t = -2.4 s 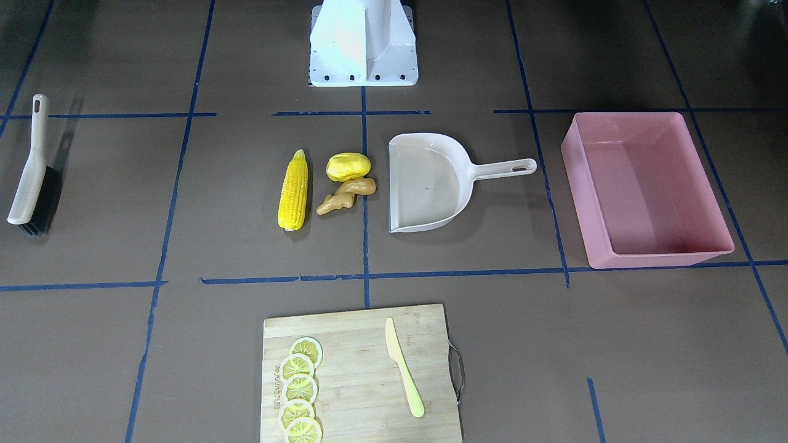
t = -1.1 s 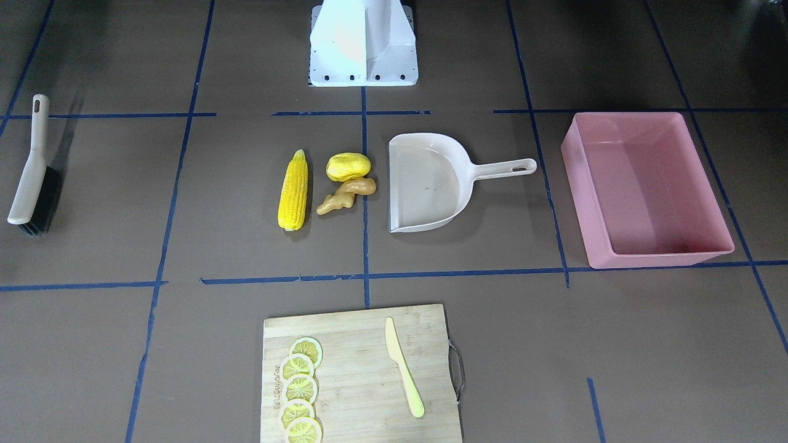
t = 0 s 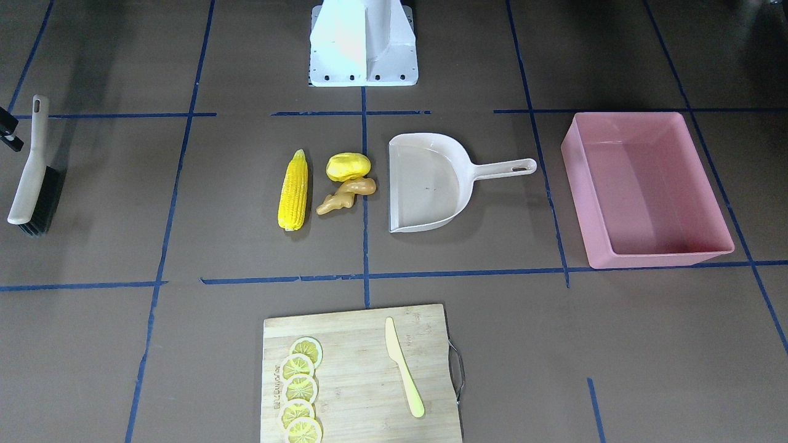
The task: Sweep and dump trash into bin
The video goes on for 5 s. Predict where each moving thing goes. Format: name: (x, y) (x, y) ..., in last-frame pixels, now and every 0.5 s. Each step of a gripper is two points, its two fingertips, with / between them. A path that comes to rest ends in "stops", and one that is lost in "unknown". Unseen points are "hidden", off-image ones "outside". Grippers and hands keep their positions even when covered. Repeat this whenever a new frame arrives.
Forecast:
white hand brush with black bristles: (34, 176) (34, 176) (34, 176) (34, 176) (34, 176) (35, 177) (36, 179) (38, 181) (41, 184) (55, 191) (59, 193)
robot's left gripper: outside outside outside/(753, 160) (770, 150)/(718, 145) (769, 149)/(718, 146) (769, 150)/(718, 147) (769, 149)/(718, 146) (768, 149)/(718, 146) (769, 147)/(718, 144) (767, 153)/(713, 146) (722, 161)/(667, 143)
robot's right gripper: (11, 149)/outside (27, 144)/outside (30, 144)/outside (33, 144)/outside (46, 150)/(0, 153) (58, 144)/(15, 146) (54, 143)/(30, 144) (50, 145)/(38, 146) (60, 149)/(48, 150) (76, 156)/(63, 157) (77, 157)/(65, 158)

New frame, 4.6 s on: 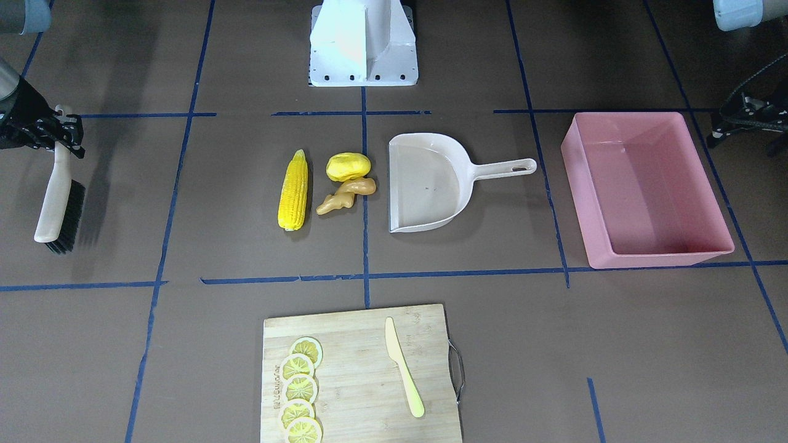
robot's left gripper: (765, 153)/(710, 145) (693, 167)/(641, 143) (583, 166)/(546, 131) (529, 160)/(509, 121) (520, 172)/(507, 133) (504, 182)/(496, 145) (498, 196)/(491, 160) (491, 200)/(483, 164) (483, 203)/(475, 169) (476, 193)/(474, 180) (476, 192)/(474, 180)

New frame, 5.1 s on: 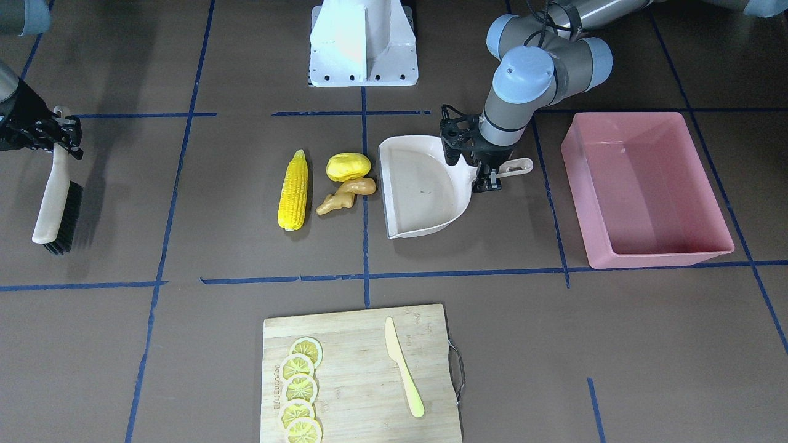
white hand brush with black bristles: (58, 193) (58, 193) (62, 193) (66, 192) (82, 189) (118, 182) (167, 175) (218, 169) (261, 164) (290, 159) (306, 155)
yellow corn cob: (293, 192) (293, 192) (293, 192) (293, 192) (293, 192) (293, 192) (293, 192) (294, 192) (300, 191) (311, 190) (326, 189)
robot's right gripper: (75, 158)/(63, 159) (75, 158)/(63, 159) (75, 158)/(63, 159) (77, 158)/(65, 159) (98, 156)/(86, 156) (133, 148)/(122, 148) (179, 143)/(169, 143) (233, 137)/(222, 137) (277, 131)/(266, 131) (300, 127)/(289, 127) (316, 122)/(306, 122)

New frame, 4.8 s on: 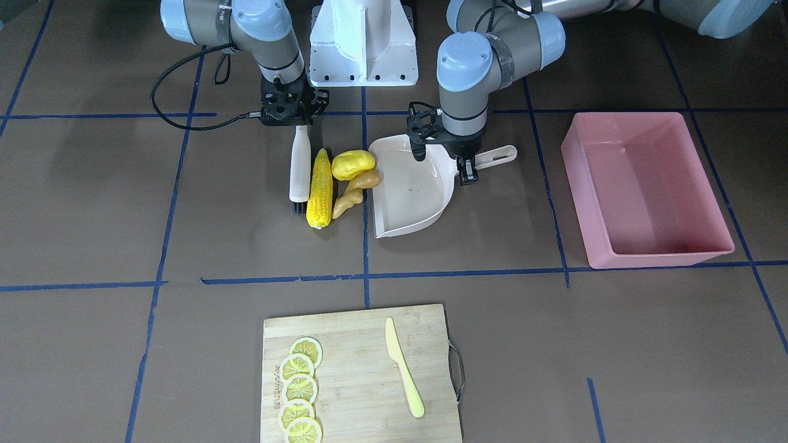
white hand brush with black bristles: (300, 156) (314, 154) (327, 151) (340, 149) (348, 148) (356, 148) (363, 148) (365, 147) (366, 146) (356, 149) (337, 154)
yellow corn cob: (320, 190) (333, 188) (346, 187) (360, 186) (369, 184) (378, 182) (387, 180) (388, 179) (390, 179) (388, 180) (383, 183)
yellow lemon-like toy: (353, 164) (365, 160) (377, 156) (389, 152) (397, 152) (405, 153) (411, 154) stops
tan ginger root: (355, 192) (365, 193) (376, 194) (387, 194) (396, 194) (405, 193) stops
robot's right gripper: (310, 124)/(299, 124) (325, 122)/(315, 123) (337, 124)/(327, 125) (345, 120)/(335, 122) (355, 122)/(345, 124) (364, 123)/(354, 125) (370, 120)/(360, 123) (378, 118)/(368, 120) (377, 118)/(367, 120) (365, 123)/(354, 125) (348, 124)/(337, 125)

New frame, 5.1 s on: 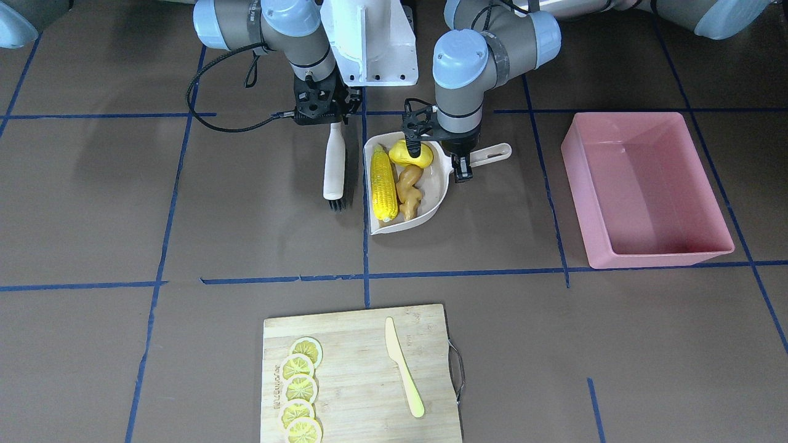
white hand brush with black bristles: (335, 155) (325, 160) (314, 166) stops
white dustpan: (412, 178) (417, 179) (421, 179) (449, 179) (501, 178) (571, 174) (641, 171) (671, 172) (701, 174) (724, 173) (732, 167)
yellow corn cob: (383, 183) (387, 184) (391, 185) (419, 185) (473, 183) (543, 179) (613, 176) (641, 178) (670, 181) (690, 181) (681, 182)
yellow lemon-like toy: (411, 154) (414, 152) (416, 150) (442, 148) (494, 145) (562, 141) (630, 138) (660, 140) (691, 142) (713, 143) (702, 140)
tan ginger root: (409, 192) (415, 193) (420, 194) (449, 195) (502, 196) (572, 193) (642, 190) (673, 190) (703, 190) (724, 188) (714, 184)
robot's left gripper: (459, 182)/(457, 171) (461, 182)/(459, 170) (467, 180)/(463, 168) (491, 176)/(486, 163) (547, 180)/(541, 166) (630, 185)/(624, 171) (689, 178)/(682, 164) (725, 171)/(719, 157) (766, 172)/(759, 159) outside/(783, 161) outside
robot's right gripper: (346, 124)/(335, 125) (329, 134)/(317, 134) (320, 139)/(309, 140) stops

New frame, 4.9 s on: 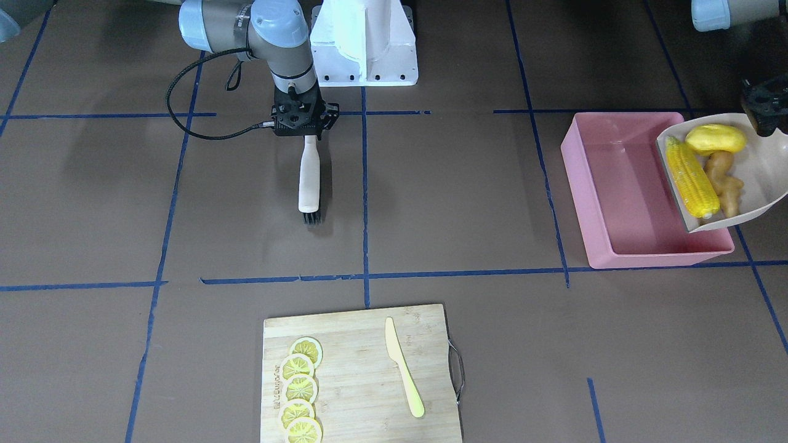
white dustpan: (731, 169) (735, 162) (735, 158) (717, 158) (657, 162) (596, 165) (536, 166) (475, 166) (423, 167) (417, 171) (416, 173)
yellow corn cob: (691, 178) (638, 196) (602, 209) stops
yellow lemon-like toy: (715, 139) (642, 143) (592, 145) stops
tan ginger root: (724, 183) (669, 187) (631, 190) stops
robot's left gripper: outside outside outside outside/(787, 139) (752, 163)/(746, 149) (676, 172)/(669, 159) (554, 160)/(549, 147) (489, 153)/(486, 142) (467, 172)/(464, 161) (464, 175)/(461, 164) (460, 181)/(456, 163)

